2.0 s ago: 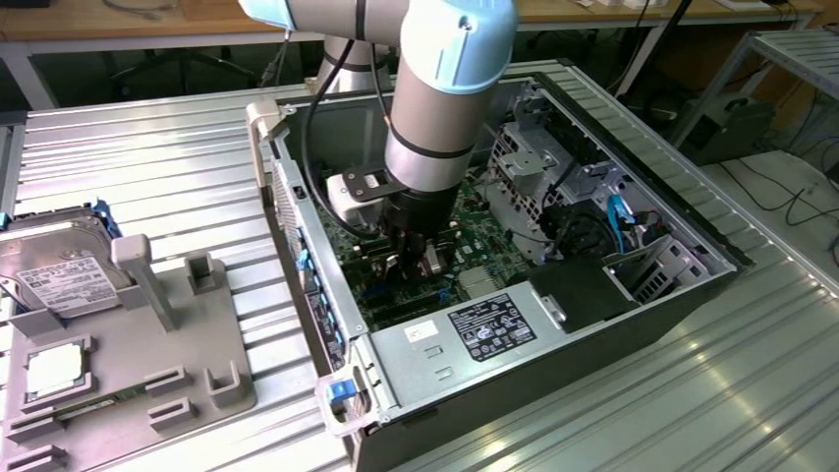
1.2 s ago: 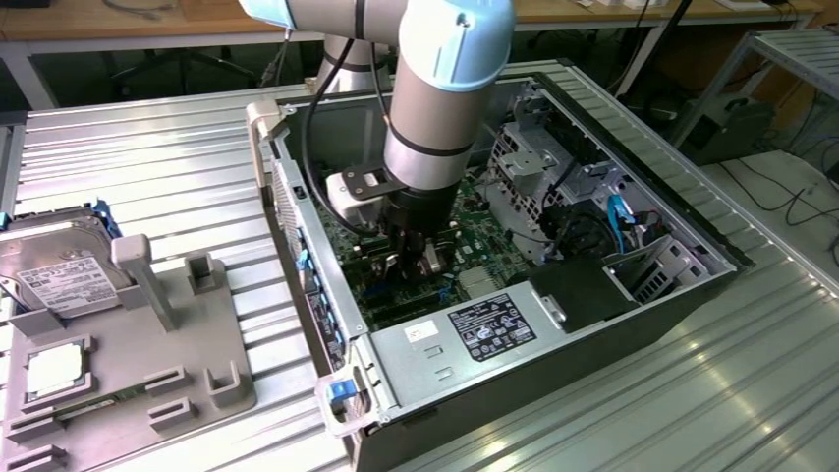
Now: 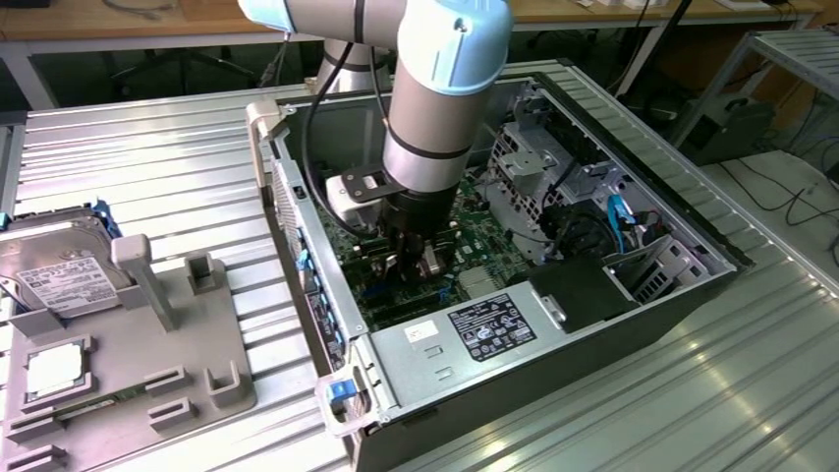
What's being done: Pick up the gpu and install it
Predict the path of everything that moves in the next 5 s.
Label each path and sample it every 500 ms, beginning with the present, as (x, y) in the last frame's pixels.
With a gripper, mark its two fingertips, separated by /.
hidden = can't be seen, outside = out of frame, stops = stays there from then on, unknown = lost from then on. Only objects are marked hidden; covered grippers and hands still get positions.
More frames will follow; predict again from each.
gripper: (395, 267)/(401, 279) (395, 267)/(401, 279) (395, 260)/(403, 277) (396, 254)/(405, 271) (399, 245)/(408, 262) (401, 237)/(410, 254) (401, 237)/(410, 252) (405, 243)/(406, 245) stops

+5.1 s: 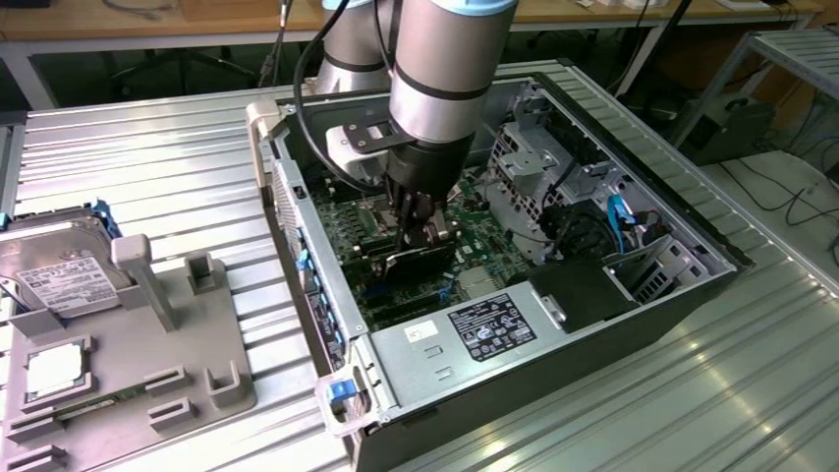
gripper: (405, 244)/(406, 244) (397, 246)/(398, 246) (385, 249)/(386, 250) (382, 250)/(382, 251) (382, 251)/(382, 251) (380, 254)/(380, 254) (379, 256)/(379, 256) (379, 257)/(379, 258) (379, 252)/(379, 253) stops

